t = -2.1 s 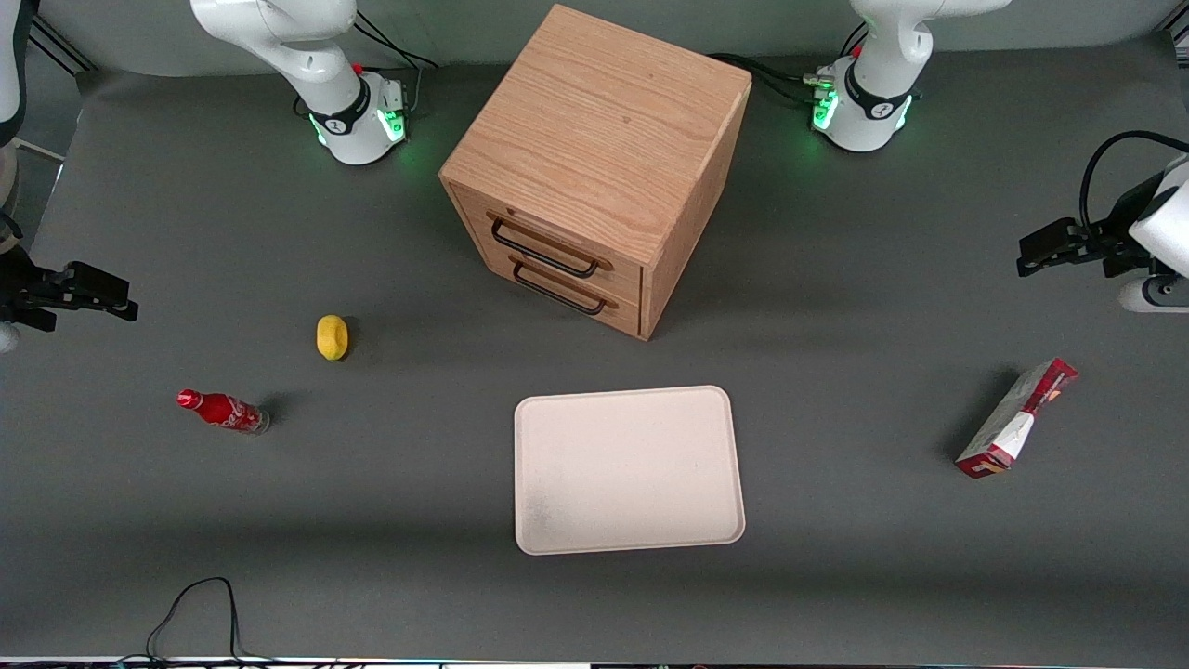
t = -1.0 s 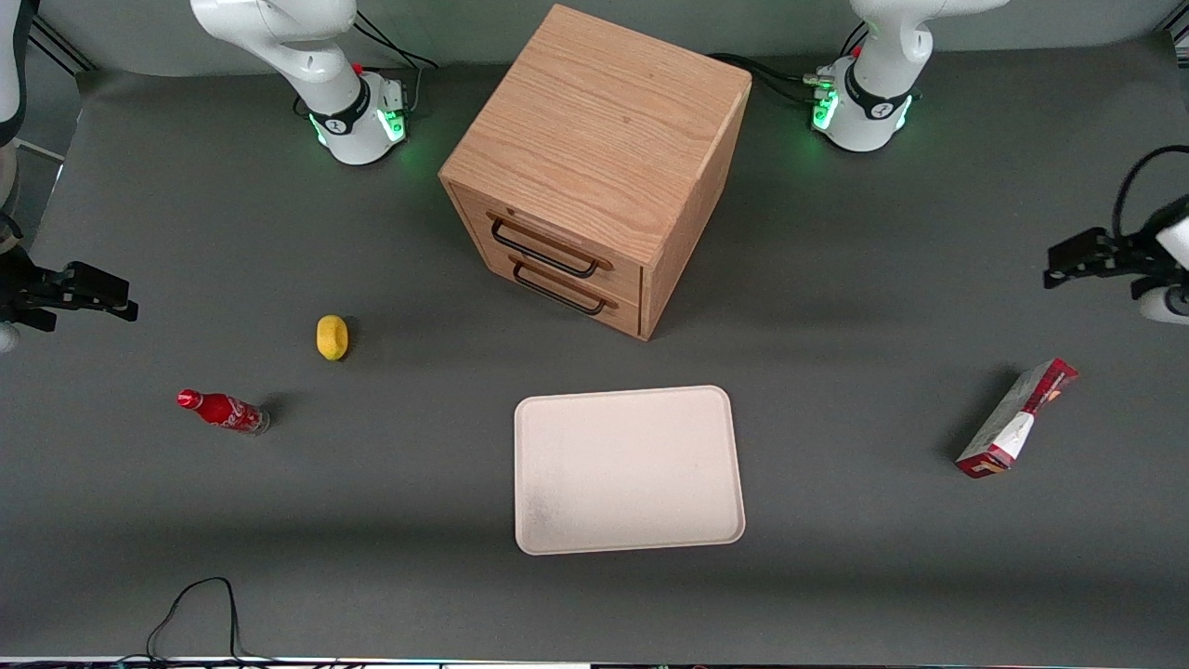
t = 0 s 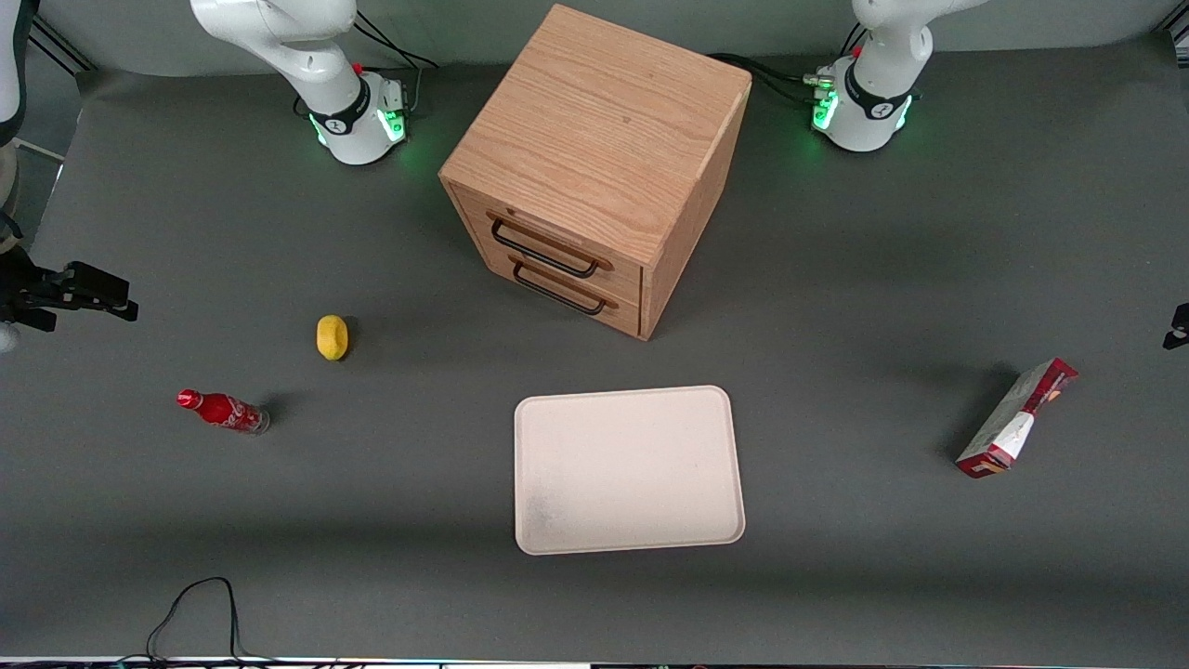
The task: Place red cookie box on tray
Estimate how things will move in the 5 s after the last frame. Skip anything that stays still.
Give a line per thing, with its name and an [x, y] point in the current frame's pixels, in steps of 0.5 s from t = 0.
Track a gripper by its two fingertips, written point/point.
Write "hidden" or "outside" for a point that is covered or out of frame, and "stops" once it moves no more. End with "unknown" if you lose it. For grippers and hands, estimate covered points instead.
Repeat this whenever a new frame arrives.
red cookie box: [1016, 418] [1016, 418] [1016, 418] [1016, 418] [1016, 418] [1016, 418] [1013, 418] [1046, 405] [1102, 382] [1070, 374] [1037, 365]
gripper: [1170, 343]/outside [1138, 326]/outside [1100, 344]/[1170, 379] [1030, 380]/[1085, 411] [1003, 385]/[1054, 416] [994, 391]/[1040, 419] [1014, 406]/[1022, 411] [1029, 406]/[1031, 407] [1124, 363]/[1127, 364] outside [1092, 347]/[1095, 347]

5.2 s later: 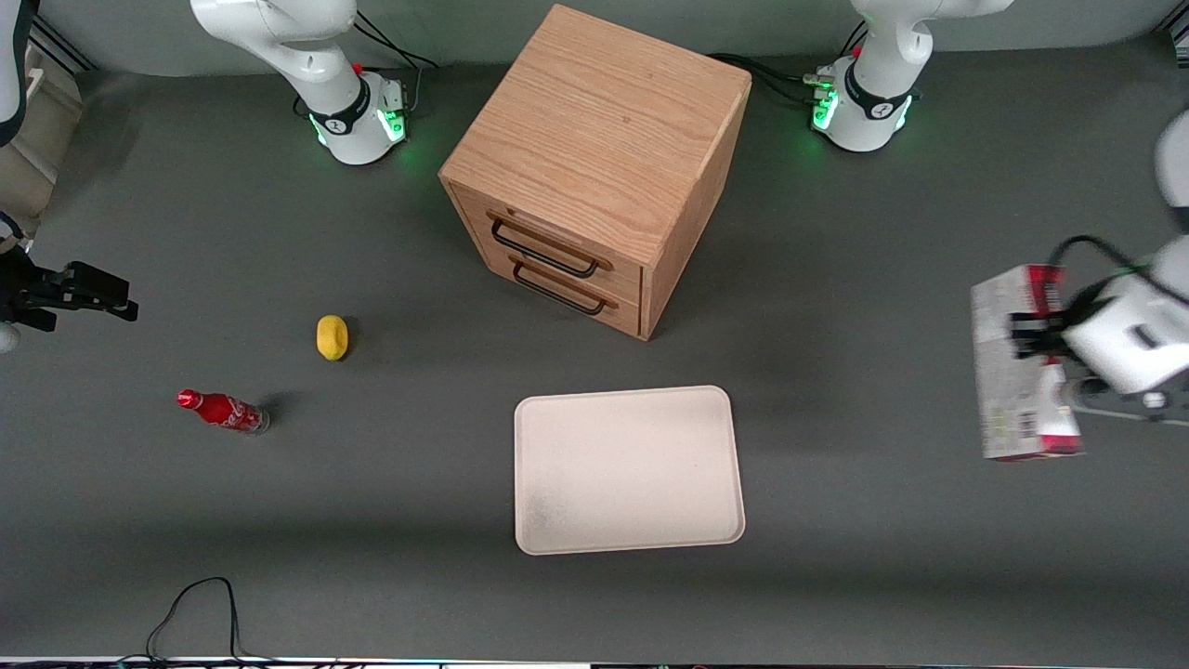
red cookie box: [1026, 362] [915, 395] [804, 428] [736, 449] [726, 451] [716, 453] stops
gripper: [1010, 352]/[1013, 352] [816, 391]/[819, 391] [747, 410]/[750, 410] [720, 444]/[722, 444] [713, 445]/[715, 445] [697, 449]/[725, 449] [710, 414]/[772, 412] [767, 301]/[846, 297] [959, 290]/[1040, 287] [1013, 308]/[1092, 304] [1021, 306]/[1099, 301]

